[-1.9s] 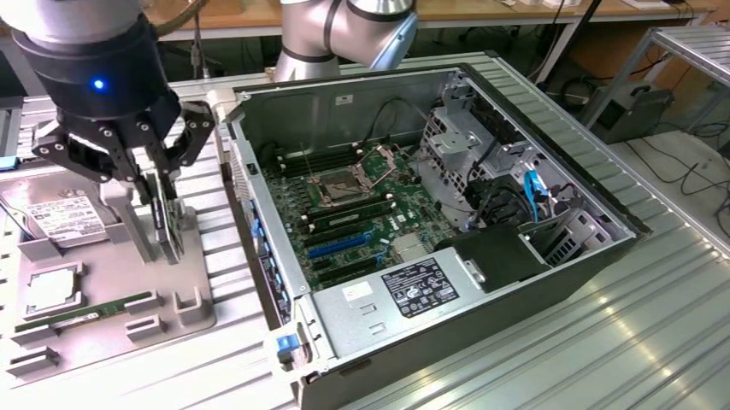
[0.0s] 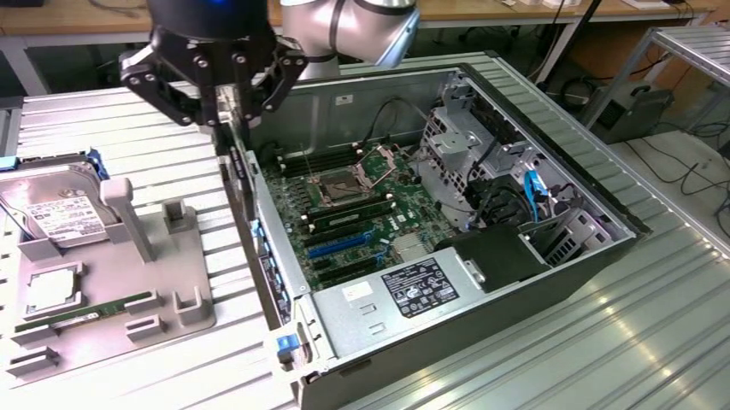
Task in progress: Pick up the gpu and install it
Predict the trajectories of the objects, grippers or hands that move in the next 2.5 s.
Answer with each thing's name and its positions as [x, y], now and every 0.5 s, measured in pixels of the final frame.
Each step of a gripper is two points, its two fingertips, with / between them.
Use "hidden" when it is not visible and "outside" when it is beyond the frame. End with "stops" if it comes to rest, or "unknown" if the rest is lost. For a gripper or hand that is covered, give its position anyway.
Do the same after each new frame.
graphics card: [236, 164] [264, 160] [291, 156] [314, 156] [335, 156] [354, 157]
gripper: [313, 136]/[297, 138] [339, 134]/[323, 135] [358, 132]/[344, 134] [377, 132]/[363, 134] [397, 136]/[383, 137] [414, 140]/[401, 141]

